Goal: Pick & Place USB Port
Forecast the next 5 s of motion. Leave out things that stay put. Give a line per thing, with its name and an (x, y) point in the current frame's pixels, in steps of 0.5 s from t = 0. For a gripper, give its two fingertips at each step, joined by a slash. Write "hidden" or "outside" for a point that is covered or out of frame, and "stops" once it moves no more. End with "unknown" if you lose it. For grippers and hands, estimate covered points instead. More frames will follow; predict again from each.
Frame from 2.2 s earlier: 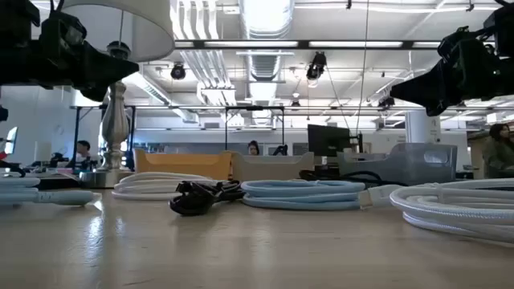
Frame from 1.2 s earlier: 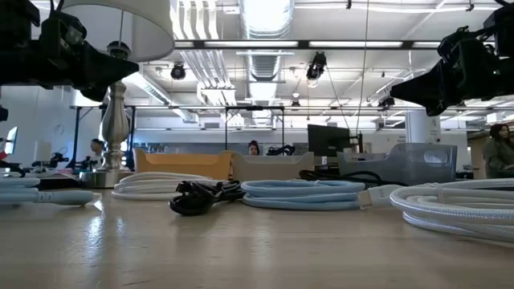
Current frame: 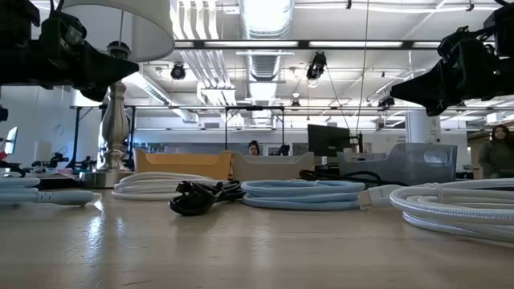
robot's left gripper: (139, 78)/(139, 78) (139, 78)/(139, 78) (139, 78)/(139, 78) (139, 78)/(139, 78) (139, 78)/(139, 78) (139, 78)/(139, 78) (139, 78)/(139, 78) (139, 78)/(139, 78) (140, 85)/(139, 82) (148, 83)/(143, 74) (144, 143)/(138, 136)
robot's right gripper: (392, 91)/(391, 93) (392, 91)/(391, 93) (392, 91)/(391, 93) (392, 91)/(391, 93) (392, 91)/(391, 93) (392, 91)/(391, 93) (392, 91)/(391, 93) (391, 85)/(390, 89) (398, 37)/(397, 42) (371, 8)/(370, 19) (319, 59)/(322, 67)

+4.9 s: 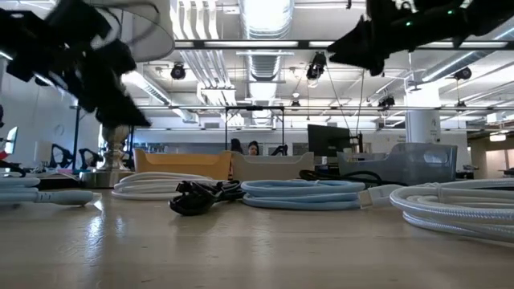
white coiled cable: (167, 186) (167, 187) (166, 187) (177, 162) (199, 120) (188, 119) (179, 140) (180, 151) (182, 160) (184, 164) (184, 164)
robot's left gripper: (146, 132)/(140, 124) (156, 157)/(149, 151) (150, 193)/(143, 191) (169, 171)/(168, 171) (199, 110)/(199, 110) (191, 121)/(191, 121) (183, 146)/(184, 148) (182, 150)/(184, 157) (187, 140)/(189, 150) (201, 129)/(204, 137) (208, 130)/(211, 135)
robot's right gripper: (325, 52)/(327, 61) (308, 71)/(311, 78) (308, 73)/(311, 80) (309, 79)/(313, 85) (315, 92)/(318, 98) (315, 93)/(318, 98) (315, 93)/(318, 98) (315, 92)/(318, 98) (315, 92)/(318, 99) (314, 98)/(314, 106) (337, 86)/(330, 99)

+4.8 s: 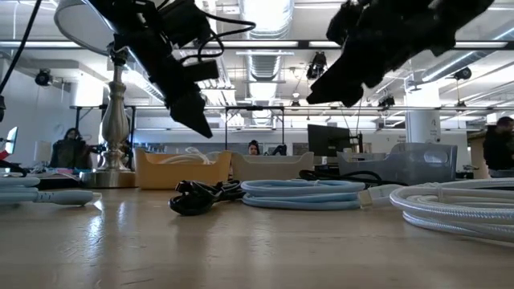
white braided cable: (459, 209) (459, 209) (459, 209) (461, 207) (443, 173) (393, 145) (359, 129) (348, 119) (316, 111) (279, 103) (261, 113)
light blue coiled cable: (302, 195) (302, 195) (302, 195) (302, 195) (299, 186) (293, 169) (293, 168) (299, 184) stops
robot's left gripper: (207, 129)/(209, 135) (209, 129)/(212, 134) (221, 128)/(223, 129) (229, 123)/(229, 119) (229, 119)/(228, 113) (234, 113)/(237, 102) (235, 112)/(237, 102) (235, 113)/(238, 101) (253, 90)/(259, 78) (253, 89)/(257, 82) (244, 103)/(245, 102)
robot's right gripper: (312, 90)/(308, 100) (393, 118)/(381, 130) (447, 178)/(430, 177) (461, 203)/(445, 199) (455, 211)/(450, 210) (346, 126)/(347, 123) (438, 146)/(434, 146) (373, 109)/(374, 105) (304, 90)/(307, 87) (296, 88)/(299, 85) (289, 100)/(295, 93)

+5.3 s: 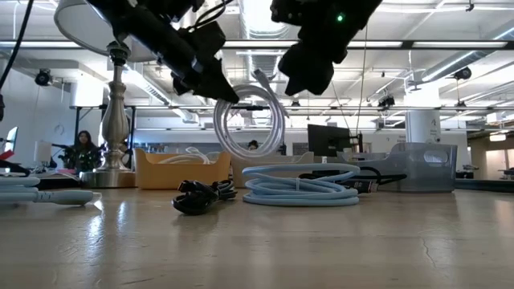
white braided cable: (250, 120) (212, 90) (198, 111) (184, 132) (182, 135) (178, 142) (176, 151) (178, 157) (179, 163) stops
robot's left gripper: (234, 100)/(235, 99) (194, 73)/(194, 73) (177, 95)/(178, 95) (166, 121)/(167, 120) (163, 125)/(165, 124) (158, 135)/(160, 134) (145, 143)/(150, 142) (144, 138)/(154, 137) (156, 124)/(166, 122) (180, 105)/(185, 97) (180, 106)/(185, 98)
robot's right gripper: (289, 92)/(295, 83) (289, 76)/(296, 68) (286, 76)/(294, 68) (286, 76)/(293, 68) (284, 77)/(292, 69) (284, 77)/(292, 69) (284, 76)/(292, 69) (270, 85)/(278, 82) (272, 104)/(278, 105) (294, 167)/(299, 163) (297, 197)/(300, 191)

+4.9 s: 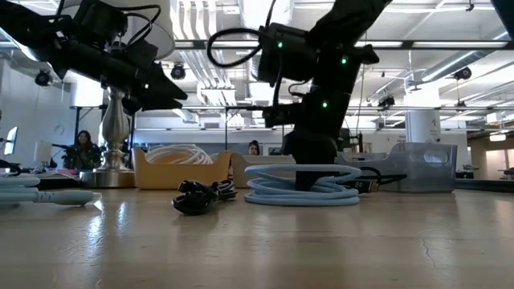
light blue coiled cable: (302, 187) (290, 173) (276, 127) (273, 124) (277, 138) (280, 155) (281, 165) stops
robot's left gripper: (180, 105)/(185, 98) (180, 106)/(185, 98) (179, 108)/(184, 100) (179, 108)/(184, 100) (179, 108)/(184, 100) (179, 108)/(184, 100) (180, 108)/(184, 99) (175, 80)/(166, 69) (107, 118)/(93, 111) (26, 175)/(5, 171) (0, 204)/outside
robot's right gripper: (299, 196)/(302, 190) (290, 174)/(291, 173) (277, 114)/(278, 112) (275, 110)/(277, 108) (288, 132)/(290, 131) (287, 140)/(293, 137) (270, 129)/(278, 126) (257, 117)/(263, 114) (247, 90)/(253, 89) stops

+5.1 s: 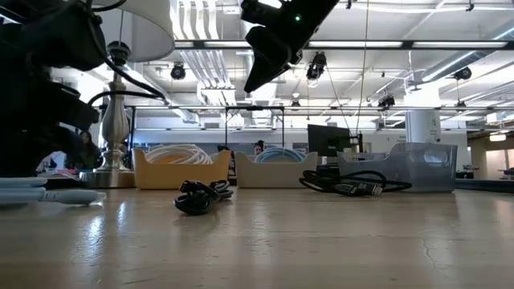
light blue coiled cable: (36, 193) (122, 135) (221, 97) (267, 107) (282, 136) (278, 138) (272, 154) (272, 158) stops
robot's left gripper: (11, 198)/outside (148, 122)/(147, 122) (216, 85)/(217, 85) (254, 104)/(256, 104) (260, 129)/(263, 130) (255, 128)/(260, 130) (249, 135)/(257, 139) (274, 143)/(281, 145) (273, 143)/(280, 145) (269, 142)/(276, 143) (258, 103)/(264, 102)
robot's right gripper: (247, 89)/(252, 88) (285, 81)/(288, 81) (316, 97)/(319, 98) (325, 88)/(327, 90) (327, 92)/(329, 93) (328, 94)/(330, 95) (333, 102)/(335, 103) (338, 106)/(340, 107) (336, 101)/(337, 103) (336, 101)/(337, 103) (356, 109)/(357, 113)

